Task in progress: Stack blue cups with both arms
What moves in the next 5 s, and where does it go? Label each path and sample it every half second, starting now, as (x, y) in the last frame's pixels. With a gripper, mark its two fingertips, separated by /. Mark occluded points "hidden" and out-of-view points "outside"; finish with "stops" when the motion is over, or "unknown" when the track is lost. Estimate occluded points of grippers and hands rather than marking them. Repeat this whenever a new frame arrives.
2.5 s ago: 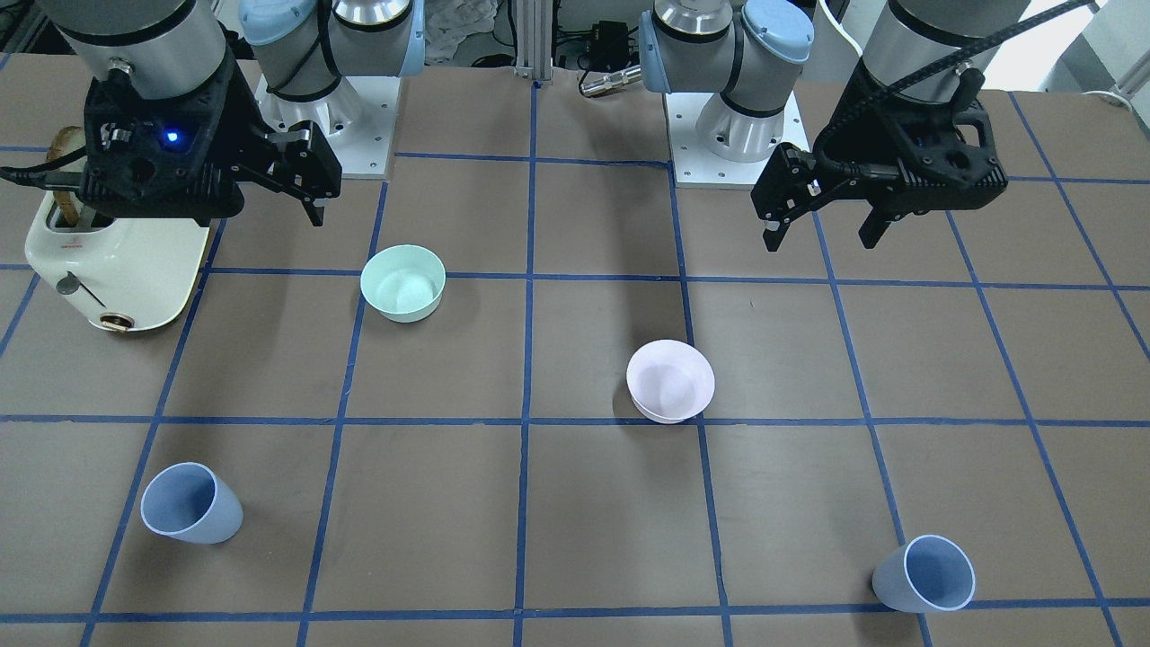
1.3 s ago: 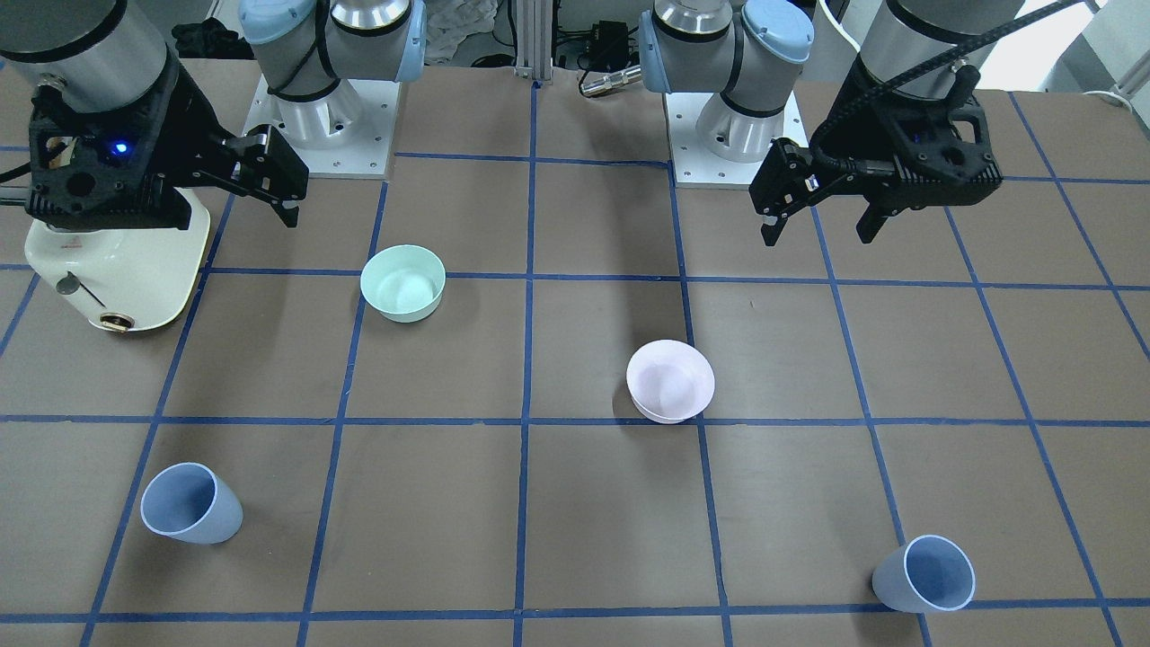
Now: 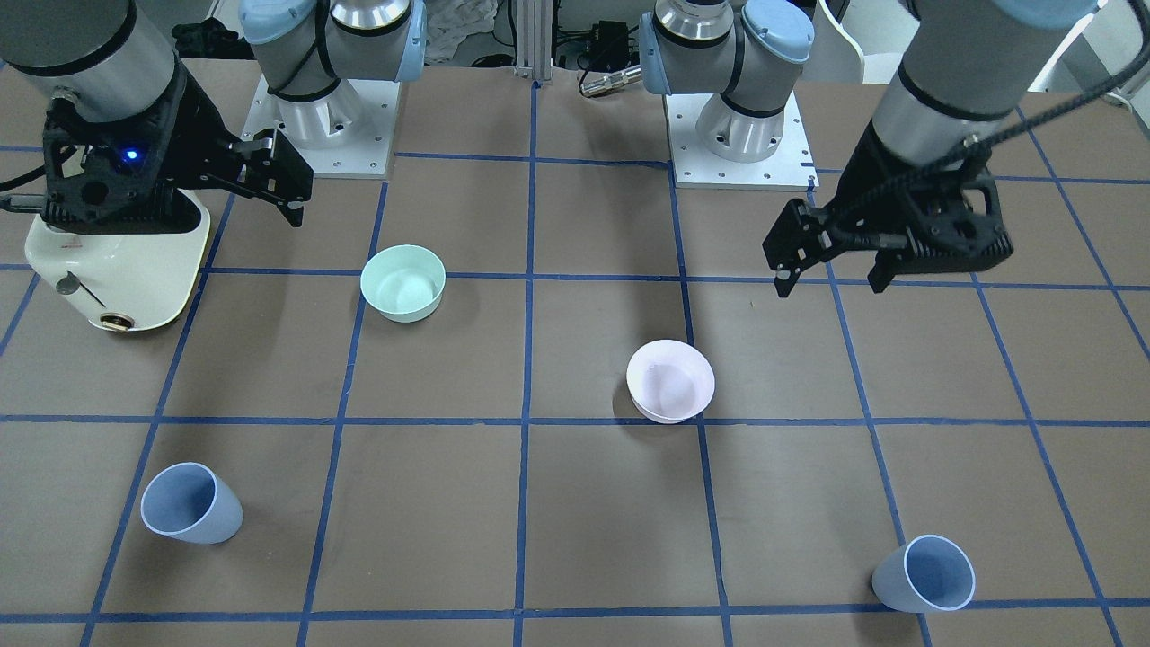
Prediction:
blue cup: (924, 575) (924, 575) (924, 575) (927, 576) (935, 579) (863, 552) (727, 499) (622, 450) (538, 402) (512, 399) (512, 399)
robot's left gripper: (867, 286)/(781, 289) (890, 468)/(805, 462) (934, 559)/(850, 526) (948, 574)/(869, 537) (915, 564)/(892, 554) (880, 550)/(876, 548) (716, 489)/(712, 488) (562, 433)/(558, 432) (504, 398)/(500, 398) (522, 395)/(477, 397) (579, 364)/(498, 371)
robot's right gripper: (295, 219)/(198, 220) (296, 217)/(198, 219) (294, 218)/(196, 220) (294, 218)/(196, 220) (293, 219)/(194, 221) (290, 219)/(191, 221) (286, 220)/(187, 222) (281, 217)/(182, 217) (273, 217)/(174, 216) (243, 273)/(146, 272) (225, 428)/(130, 435)

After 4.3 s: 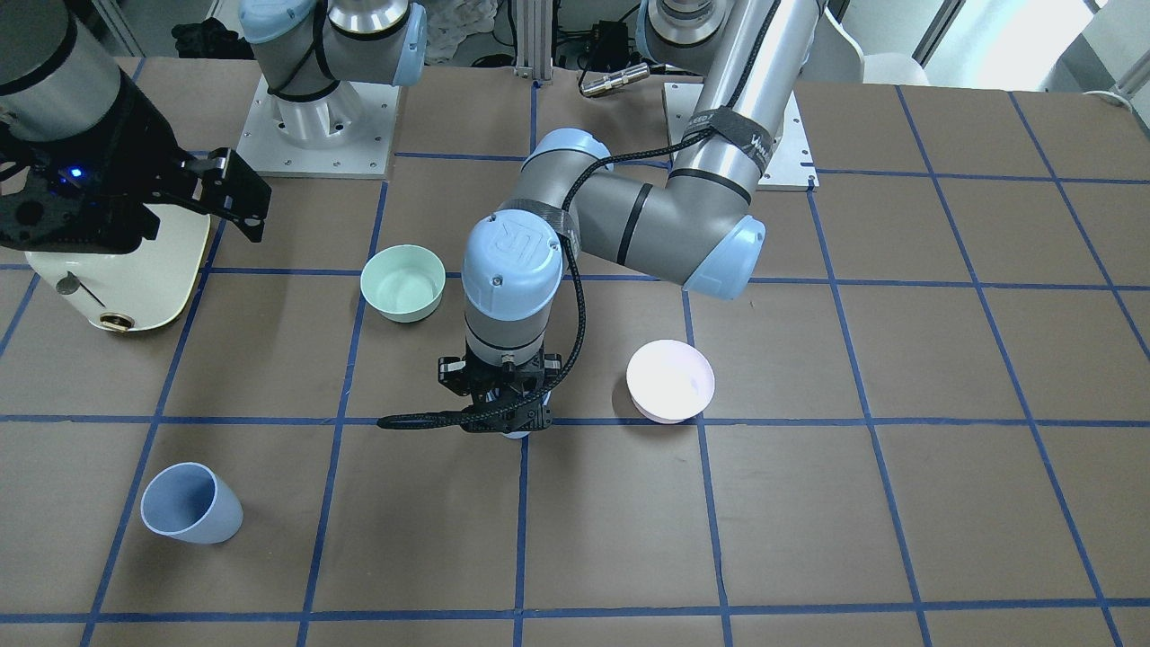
blue cup: (190, 503) (190, 503) (190, 503) (190, 503) (195, 499) (239, 463) (283, 426) (348, 396) (429, 370) (502, 348) (505, 360)
robot's left gripper: (506, 396)/(490, 397) (553, 391)/(480, 396) (647, 274)/(560, 288) (695, 236)/(613, 256) (707, 260)/(628, 270) (765, 238)/(684, 244) (769, 226)/(688, 230) (773, 225)/(691, 229) (772, 224)/(691, 228) (781, 228)/(698, 230) (792, 243)/(707, 246)
robot's right gripper: (256, 235)/(159, 232) (228, 379)/(132, 382) (227, 476)/(135, 486) (246, 482)/(162, 493) (244, 475)/(198, 481) (214, 482)/(210, 482) (255, 436)/(250, 436) (450, 330)/(446, 330) (525, 302)/(521, 302) (541, 334)/(537, 333) (545, 345)/(541, 344)

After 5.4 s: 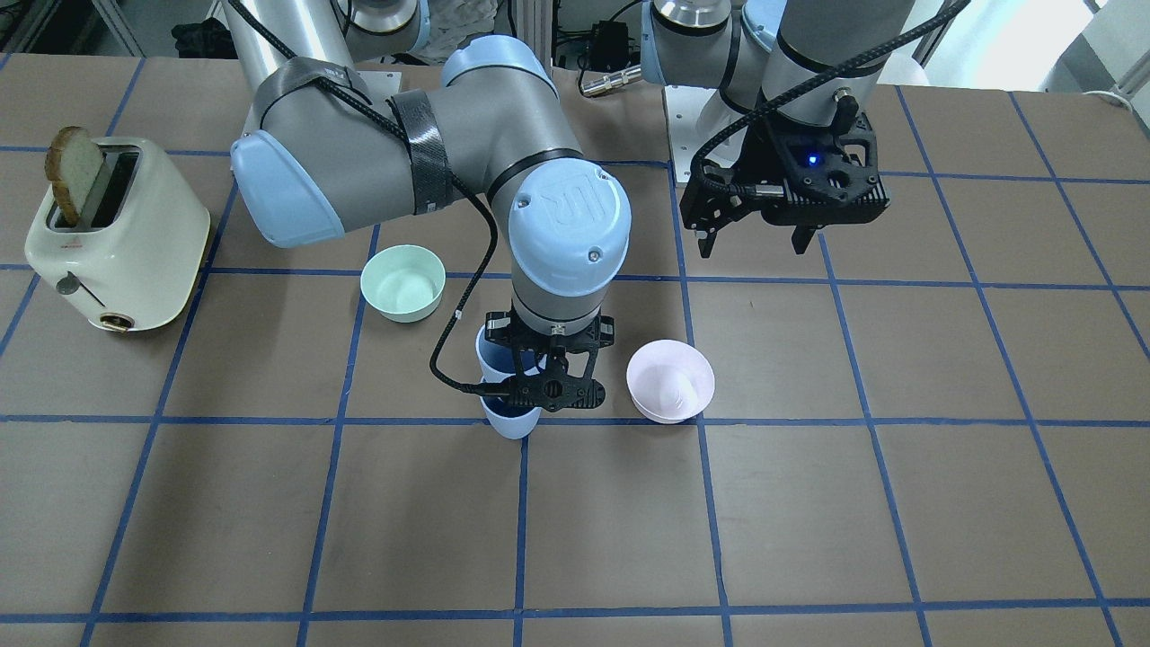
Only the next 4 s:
robot's right gripper: (546, 350)/(542, 349) (545, 354)/(539, 353) (568, 356)/(501, 352) (475, 342)/(386, 339) (333, 264)/(234, 269) (288, 198)/(190, 194) (281, 199)/(183, 190) (291, 189)/(194, 180) (294, 188)/(196, 180)

